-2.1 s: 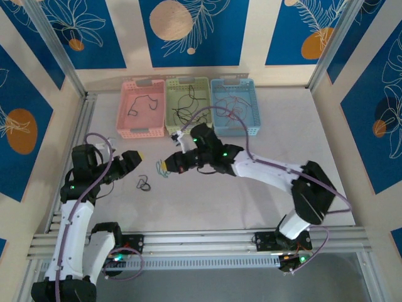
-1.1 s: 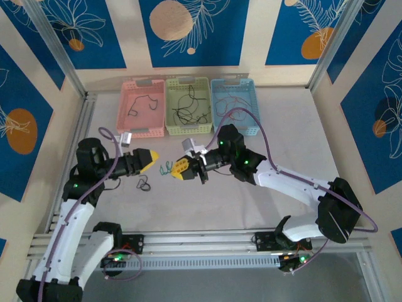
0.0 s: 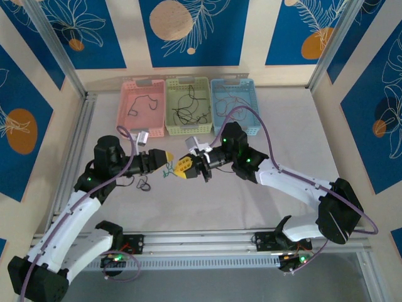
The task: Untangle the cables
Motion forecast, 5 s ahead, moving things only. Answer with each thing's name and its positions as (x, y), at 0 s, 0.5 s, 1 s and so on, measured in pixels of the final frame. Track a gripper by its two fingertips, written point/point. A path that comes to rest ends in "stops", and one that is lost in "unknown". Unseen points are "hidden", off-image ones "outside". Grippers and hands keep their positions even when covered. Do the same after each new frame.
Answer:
green cable: (169, 170) (169, 169) (170, 170) (170, 168) (170, 163) (155, 159) (164, 160) (167, 162) (166, 160) (163, 157) (148, 132)
robot's left gripper: (168, 160)/(173, 157) (167, 159)/(173, 155) (169, 163)/(173, 160) (173, 162)/(174, 161) (169, 160)/(169, 160) (143, 154)/(144, 154) (157, 154)/(157, 153) (161, 154)/(161, 154) (158, 150)/(158, 150) (141, 147)/(142, 147) (135, 130)/(135, 130)
robot's right gripper: (175, 172)/(175, 171) (176, 172)/(175, 172) (176, 172)/(176, 171) (176, 171)/(176, 170) (178, 164)/(178, 163) (189, 146)/(189, 145) (174, 160)/(180, 152) (171, 154)/(171, 153) (174, 158)/(174, 158) (189, 152)/(190, 152) (205, 136)/(215, 136)

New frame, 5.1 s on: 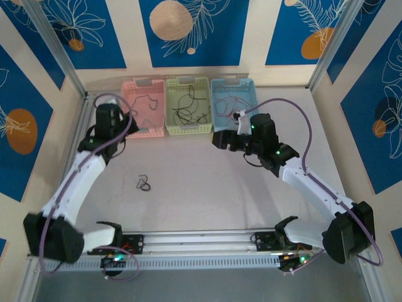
black cable: (143, 184) (143, 184) (143, 184) (143, 184) (143, 184) (143, 184) (145, 182) (151, 178) (157, 165) (162, 145) (156, 147)
robot's left gripper: (131, 120)/(131, 120) (130, 97)/(130, 96) (124, 110)/(136, 101) (119, 143)/(132, 135) (117, 159)/(130, 152) (117, 163)/(130, 156) (118, 163)/(131, 156) (119, 164)/(132, 157) (133, 164)/(142, 159) (152, 163)/(155, 157) (154, 155)/(155, 151)
robot's right gripper: (211, 137)/(221, 137) (216, 150)/(226, 150) (208, 157)/(218, 155) (158, 176)/(165, 172) (142, 178)/(146, 171) (136, 180)/(139, 172) (137, 179)/(140, 172) (141, 176)/(141, 176) (167, 150)/(168, 149) (167, 134)/(168, 134) (161, 138)/(162, 137)

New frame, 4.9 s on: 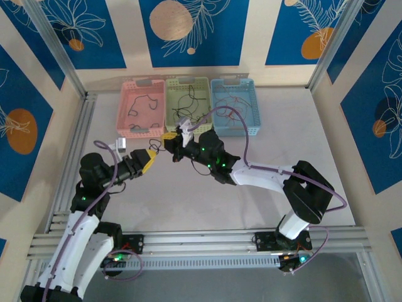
black cable: (156, 147) (156, 148) (154, 152) (150, 159) (165, 141) (179, 122) (189, 95) (187, 109) stops
robot's left gripper: (154, 158)/(155, 153) (155, 151)/(155, 150) (149, 154)/(149, 153) (132, 157)/(132, 157) (131, 155)/(131, 155) (124, 158)/(132, 147) (127, 170)/(137, 161) (127, 171)/(139, 161) (106, 157)/(128, 148) (112, 153)/(134, 151) (124, 144)/(145, 147)
robot's right gripper: (162, 137)/(162, 137) (161, 138)/(161, 138) (170, 132)/(171, 132) (181, 151)/(181, 151) (187, 159)/(188, 159) (208, 118)/(208, 118) (212, 98)/(212, 98) (202, 101)/(212, 105) (236, 127)/(249, 128) (260, 136)/(272, 137) (264, 141)/(274, 142)

